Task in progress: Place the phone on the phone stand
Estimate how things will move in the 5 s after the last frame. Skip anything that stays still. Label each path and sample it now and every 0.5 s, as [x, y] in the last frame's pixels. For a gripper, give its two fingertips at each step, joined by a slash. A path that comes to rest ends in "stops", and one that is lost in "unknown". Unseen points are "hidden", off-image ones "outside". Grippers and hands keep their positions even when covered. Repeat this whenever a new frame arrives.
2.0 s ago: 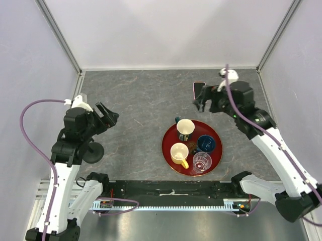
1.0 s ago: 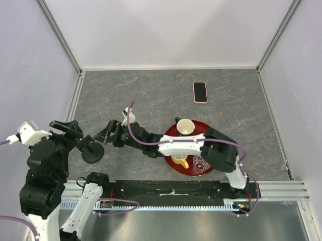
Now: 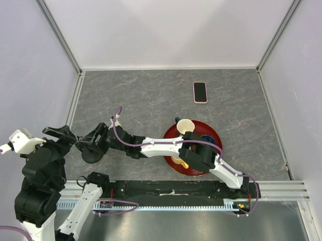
black phone stand with round base: [92, 149] [96, 146] [125, 123] [141, 113] [152, 111] stops
robot's left gripper: [53, 138]/[66, 125] [54, 140]/[68, 127] [72, 139]/[86, 129] [88, 130]/[101, 122] [120, 111]/[133, 107] [130, 96]/[143, 92] [132, 94]/[143, 90] [131, 92]/[139, 86] [134, 93]/[141, 87] [136, 95]/[144, 88] [136, 95]/[144, 88]
robot's right gripper: [81, 140]/[89, 146] [83, 137]/[87, 141] [119, 112]/[122, 116] [140, 101]/[141, 105] [150, 99]/[152, 103] [151, 98]/[159, 107] [168, 79]/[185, 82] [190, 72]/[205, 73] [194, 86]/[208, 86] [192, 94]/[207, 94] [194, 95]/[208, 95]

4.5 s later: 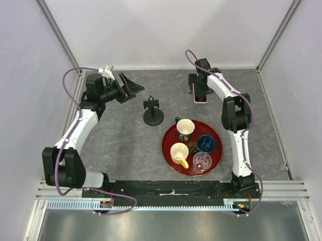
black phone in pink case: [200, 92] [201, 93] [201, 93] [201, 93] [201, 93] [201, 93] [200, 93] [201, 93] [201, 93] [184, 88] [172, 100]
robot's left gripper: [136, 95]/[143, 88] [136, 95]/[144, 88] [138, 95]/[145, 89] [138, 95]/[145, 89] [138, 96]/[146, 90] [139, 98]/[147, 92] [144, 80]/[157, 77] [145, 89]/[158, 88] [146, 89]/[158, 88] [148, 86]/[156, 86] [158, 92]/[164, 92]
robot's right gripper: [193, 93]/[207, 93] [194, 95]/[208, 95] [197, 96]/[211, 95] [195, 96]/[209, 95] [196, 95]/[210, 95] [194, 95]/[207, 94] [198, 94]/[205, 94] [197, 95]/[207, 94] [201, 93]/[213, 93] [181, 97]/[190, 87] [174, 109]/[181, 96]

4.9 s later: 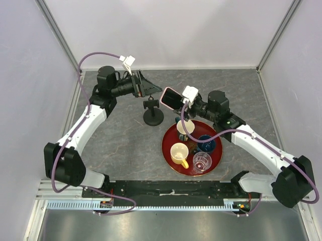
black phone in pink case: [174, 100] [164, 99] [148, 94] [140, 83] [145, 85] [146, 87] [152, 90] [158, 94] [163, 95] [181, 83] [185, 93]
robot's left gripper: [156, 89]/[162, 90] [167, 97]/[168, 97] [142, 87]/[142, 87] [129, 78]/[129, 78] [129, 78]/[129, 78] [135, 81]/[134, 81] [140, 84]/[140, 84] [148, 89]/[148, 89] [153, 90]/[153, 90] [157, 90]/[158, 90] [150, 82]/[155, 88]
robot's right gripper: [175, 108]/[182, 96] [169, 112]/[176, 99] [161, 105]/[172, 90] [166, 85]/[177, 83] [153, 93]/[156, 94] [146, 100]/[148, 101] [149, 100]/[151, 99] [157, 97]/[157, 97] [162, 97]/[162, 96] [179, 89]/[180, 89] [183, 94]/[183, 92]

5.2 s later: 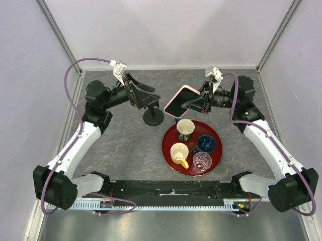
black phone in pink case: [182, 101] [172, 113] [166, 116] [166, 116] [148, 104] [142, 99] [143, 99] [164, 96] [166, 103] [165, 105] [165, 106]
robot's left gripper: [156, 89]/[160, 96] [167, 98]/[167, 107] [172, 103]/[172, 109] [173, 107]/[173, 107] [146, 89]/[146, 90] [139, 85]/[140, 85] [141, 85]/[141, 85] [148, 82]/[151, 86] [159, 92]/[161, 97] [163, 96]/[163, 99] [165, 99]/[165, 100]
robot's right gripper: [182, 104]/[183, 103] [177, 117]/[177, 115] [165, 119]/[165, 117] [167, 118]/[167, 117] [155, 109]/[157, 97] [144, 109]/[144, 103] [140, 107]/[140, 106] [163, 104]/[163, 103] [166, 110]/[166, 109] [166, 111]/[166, 110] [164, 113]/[164, 112]

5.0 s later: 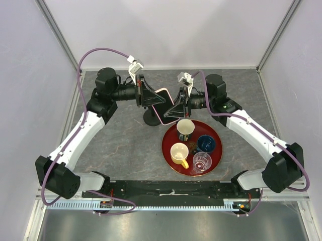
black phone in pink case: [165, 106] [133, 91] [115, 88] [113, 89] [114, 89] [115, 89] [120, 88] [132, 90] [133, 89] [134, 90] [138, 91]
robot's left gripper: [165, 99]/[165, 99] [130, 84]/[131, 84] [110, 82]/[111, 82] [109, 83]/[110, 83] [109, 83]/[110, 82] [110, 83]/[111, 83] [117, 82]/[118, 82] [128, 83]/[129, 83] [129, 82]/[130, 82] [130, 83]/[131, 83] [134, 84]/[135, 84]
robot's right gripper: [164, 113]/[164, 112] [166, 94]/[175, 86] [154, 103]/[161, 97] [149, 101]/[155, 97] [155, 106]/[161, 102] [157, 104]/[159, 102] [161, 100]/[161, 100] [165, 101]/[165, 101] [162, 103]/[165, 99] [163, 102]/[167, 98] [167, 100]/[171, 96]

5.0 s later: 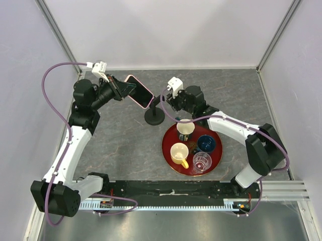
black phone in pink case: [138, 91] [139, 92] [139, 92] [141, 92] [142, 93] [152, 98] [149, 96] [150, 97] [156, 98] [162, 99] [164, 99]
robot's left gripper: [134, 84]/[135, 84] [135, 84]/[136, 85] [136, 85]/[136, 85] [137, 84]/[137, 84] [138, 85]/[139, 85] [151, 91]/[151, 92] [146, 88]/[146, 88] [147, 89]/[148, 89] [162, 95]/[162, 96] [165, 94]/[165, 95] [167, 95]/[167, 96]
robot's right gripper: [167, 100]/[171, 96] [164, 100]/[169, 95] [163, 101]/[167, 97] [163, 100]/[167, 97] [164, 96]/[164, 96] [164, 97]/[164, 97] [162, 98]/[165, 95] [163, 95]/[163, 95] [159, 95]/[159, 95] stops

